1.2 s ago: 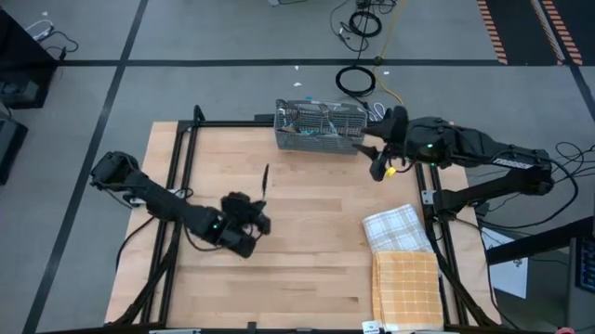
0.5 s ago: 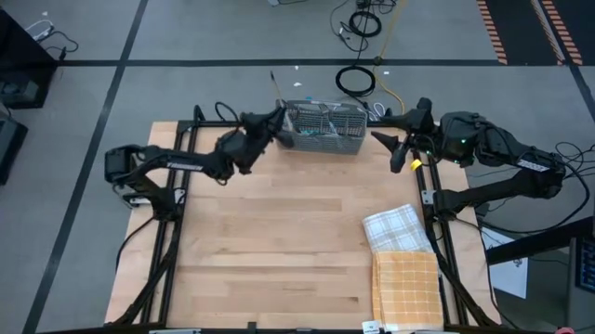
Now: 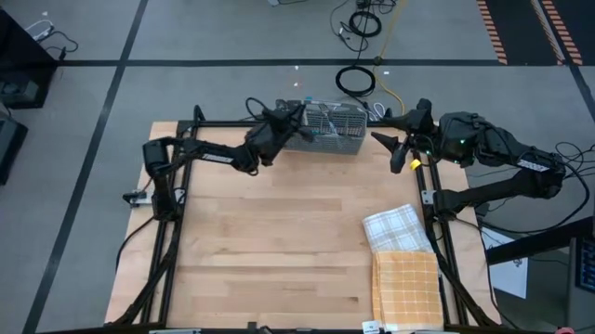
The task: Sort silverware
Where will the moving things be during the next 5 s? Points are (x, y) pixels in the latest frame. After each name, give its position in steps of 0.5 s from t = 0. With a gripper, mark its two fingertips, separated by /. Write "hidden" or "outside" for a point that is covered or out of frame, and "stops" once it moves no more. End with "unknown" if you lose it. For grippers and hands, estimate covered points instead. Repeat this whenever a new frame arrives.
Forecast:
silver knife: (299, 107) (298, 111) (295, 115) stops
robot's left gripper: (303, 103)/(304, 104) (306, 108)/(309, 110) (310, 110)/(315, 113) (302, 114)/(305, 119) (255, 148)/(255, 154) (237, 166)/(237, 171) (236, 178)/(236, 183) stops
robot's right gripper: (371, 132)/(378, 120) (371, 135)/(378, 122) (370, 137)/(376, 125) (378, 149)/(381, 134) (407, 162)/(408, 150) (400, 171)/(399, 160) (380, 183)/(379, 173) (373, 193)/(373, 182) stops

